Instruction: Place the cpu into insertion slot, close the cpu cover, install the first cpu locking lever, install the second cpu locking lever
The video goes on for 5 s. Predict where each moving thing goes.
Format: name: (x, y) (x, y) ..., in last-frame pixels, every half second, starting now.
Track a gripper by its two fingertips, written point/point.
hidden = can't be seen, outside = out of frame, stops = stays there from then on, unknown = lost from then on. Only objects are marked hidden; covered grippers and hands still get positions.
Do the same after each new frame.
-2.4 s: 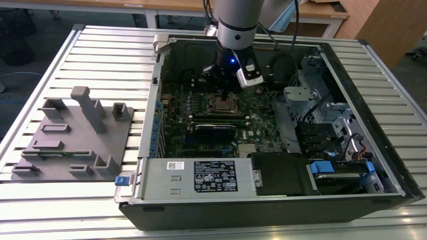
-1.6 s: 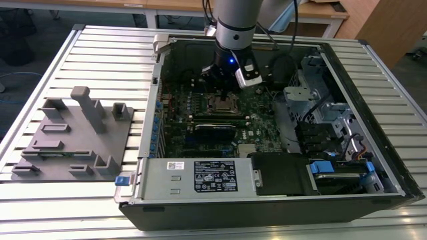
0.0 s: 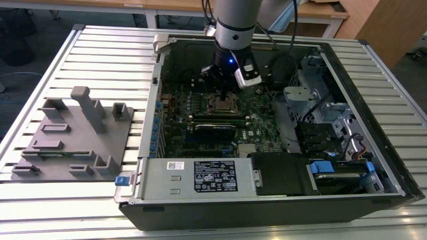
gripper: (223, 102)/(223, 102) (223, 102)/(223, 102) (222, 102)/(221, 102) (219, 102)/(219, 102) (217, 103)/(217, 103) (216, 103)/(216, 103) (215, 104)/(215, 104) stops

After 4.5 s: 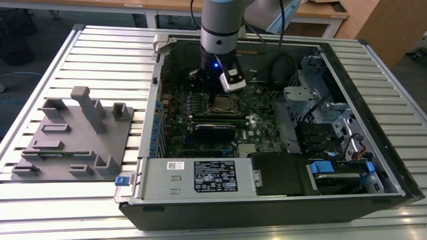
gripper: (213, 105)/(213, 105) (213, 105)/(213, 105) (213, 105)/(213, 105) (213, 106)/(213, 106) (213, 106)/(213, 106) (213, 104)/(213, 104) (213, 103)/(213, 103) (214, 103)/(214, 103) (216, 103)/(216, 103) (219, 103)/(219, 103) (221, 103)/(221, 103)

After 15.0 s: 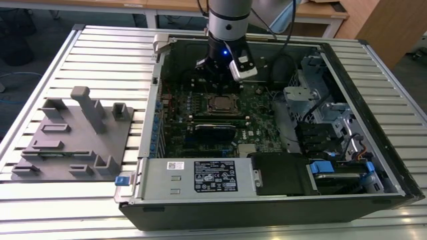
gripper: (220, 97)/(220, 97) (215, 97)/(215, 97) (211, 97)/(211, 97) (207, 97)/(207, 97) (205, 97)/(205, 97) stops

